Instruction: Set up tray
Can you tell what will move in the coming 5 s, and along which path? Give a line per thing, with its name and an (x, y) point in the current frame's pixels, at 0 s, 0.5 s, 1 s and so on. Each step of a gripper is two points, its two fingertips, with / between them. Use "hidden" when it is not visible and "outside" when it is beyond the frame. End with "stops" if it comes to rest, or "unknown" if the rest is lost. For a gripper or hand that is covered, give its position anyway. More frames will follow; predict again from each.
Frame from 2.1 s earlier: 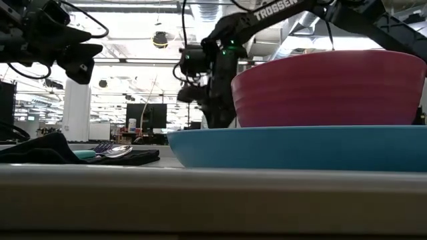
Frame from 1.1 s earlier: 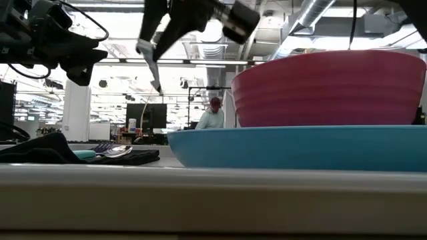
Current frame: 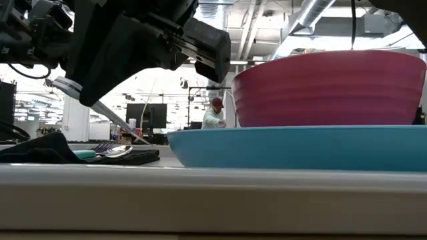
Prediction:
knife with pale handle: (99, 108) (98, 108) (101, 128) (106, 154) stops
robot's right gripper: (73, 85)/(80, 89) (71, 82)/(79, 87) (65, 78)/(76, 84) (65, 78)/(76, 83) (68, 71)/(75, 78) outside/(67, 8) outside outside outside outside outside

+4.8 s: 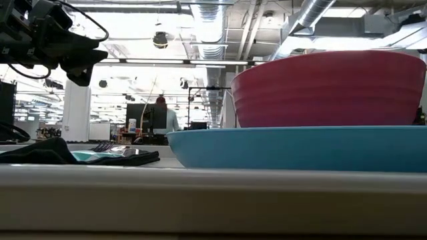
robot's right gripper: outside outside outside outside (362, 35)/(356, 40) (363, 40)/(357, 45) stops

